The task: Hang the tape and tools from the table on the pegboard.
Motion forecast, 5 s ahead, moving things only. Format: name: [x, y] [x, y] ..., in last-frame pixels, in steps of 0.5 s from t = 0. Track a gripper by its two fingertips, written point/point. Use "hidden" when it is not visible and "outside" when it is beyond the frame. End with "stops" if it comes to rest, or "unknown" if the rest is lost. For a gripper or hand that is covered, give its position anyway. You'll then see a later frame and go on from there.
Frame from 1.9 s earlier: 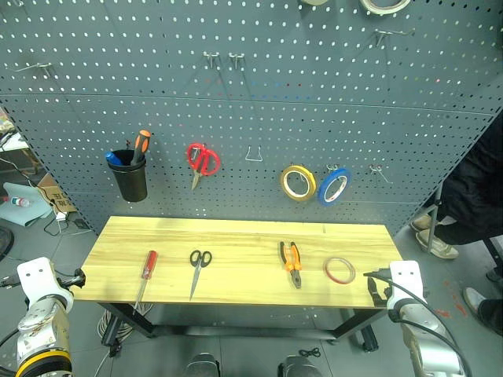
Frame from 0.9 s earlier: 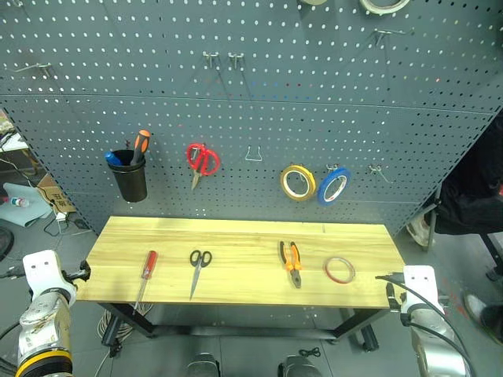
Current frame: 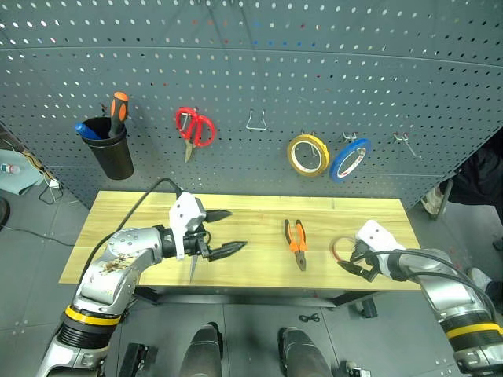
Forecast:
red tape roll: [346, 251] [352, 240] [356, 236] [365, 240] [407, 187] [436, 144] [416, 147] [407, 138] [415, 144] stops
orange-handled pliers: [297, 243] [300, 232] [301, 228] [308, 230] [302, 230] [298, 232] [299, 233] [297, 233] [301, 233] [300, 233] [299, 229]
black-handled scissors: [197, 251] [194, 239] [193, 234] [198, 233] [197, 237] [195, 240] [197, 240] [195, 240] [200, 237] stops
red-handled screwdriver: [141, 259] [137, 247] [135, 241] [141, 237] [141, 242] [140, 245] [141, 245] [140, 245] [145, 243] stops
left gripper: [248, 242]/[233, 213] [266, 254]/[257, 220] [274, 259]/[267, 222] [281, 251]/[272, 215] [304, 211]/[291, 176] [313, 191]/[299, 160] [307, 191]/[291, 161] [269, 219]/[256, 191] [220, 249]/[206, 224] [217, 248]/[202, 223] [217, 246]/[201, 221]
right gripper: [337, 262]/[358, 243] [335, 254]/[352, 233] [341, 243]/[348, 232] [351, 249]/[356, 242] [416, 205]/[422, 201] [442, 164]/[449, 162] [406, 179]/[417, 175] [346, 230]/[374, 222] [292, 226]/[317, 219] [291, 230]/[310, 226] [292, 231]/[305, 227]

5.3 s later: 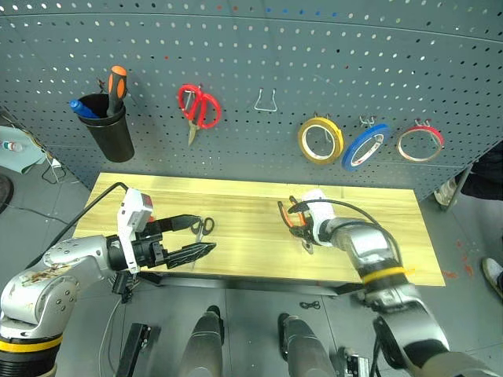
red tape roll: [420, 144] [416, 144] [417, 144] [422, 145] [419, 144] [415, 142] [416, 137] [410, 130] [413, 131] [416, 132] [421, 133]
orange-handled pliers: [298, 225] [286, 166] [263, 41] [269, 74] [268, 86] [265, 91] [261, 86] [254, 80] [257, 80] [260, 80] [263, 80]
black-handled scissors: [200, 237] [200, 237] [200, 237] [200, 237] [199, 238] [198, 238] [196, 236] [196, 235] [193, 198] [190, 162] [185, 128]
red-handled screwdriver: [145, 243] [145, 243] [145, 243] [145, 243] [143, 243] [142, 243] [138, 242] [134, 242] hidden hidden hidden
left gripper: [217, 244]/[201, 218] [212, 208]/[195, 188] [193, 123]/[176, 118] [191, 120]/[173, 115] [198, 165]/[176, 158] [205, 216]/[179, 209] [202, 240]/[182, 237] [197, 244]/[189, 243] [194, 210]/[187, 209] [190, 176]/[184, 175] [186, 145]/[180, 144]
right gripper: [292, 229]/[303, 225] [277, 175]/[287, 171] [245, 49]/[258, 50] [255, 83]/[266, 82] [266, 139]/[283, 125] [273, 196]/[295, 167] [272, 216]/[285, 185] [269, 218]/[282, 185] [264, 193]/[281, 156] [260, 167]/[281, 126] [258, 146]/[281, 104]

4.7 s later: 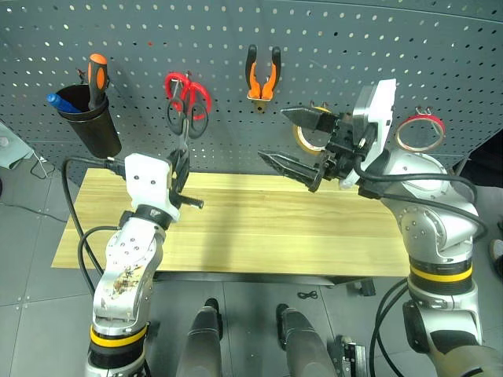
red tape roll: [420, 133] [422, 133] [425, 133] [428, 133] [431, 133] [435, 127] [436, 126] [442, 136] [443, 138] [442, 137] [439, 137]
orange-handled pliers: [262, 80] [264, 79] [267, 77] [269, 74] [272, 71] [270, 63] [272, 62] [284, 67] stops
black-handled scissors: [185, 134] [185, 124] [187, 115] [189, 107] [190, 99] [187, 93] [188, 93] [199, 95] stops
red-handled screwdriver: hidden hidden hidden hidden [138, 232] [138, 231] [139, 195] [85, 24] hidden hidden hidden
left gripper: [186, 150]/[180, 149] [186, 141]/[180, 140] [174, 166]/[162, 164] [159, 199]/[140, 196] [144, 232]/[118, 229] [145, 226]/[132, 224] [147, 181]/[137, 180] [94, 13]/[83, 13] outside [116, 1]/[80, 2] [187, 135]/[159, 124]
right gripper: [258, 152]/[280, 111] [258, 141]/[282, 99] [244, 162]/[265, 122] [226, 192]/[244, 154] [208, 221]/[222, 185] [215, 220]/[229, 186] [231, 180]/[248, 144] [229, 100]/[253, 66] [229, 82]/[256, 49] [237, 93]/[265, 60] [266, 172]/[293, 148]

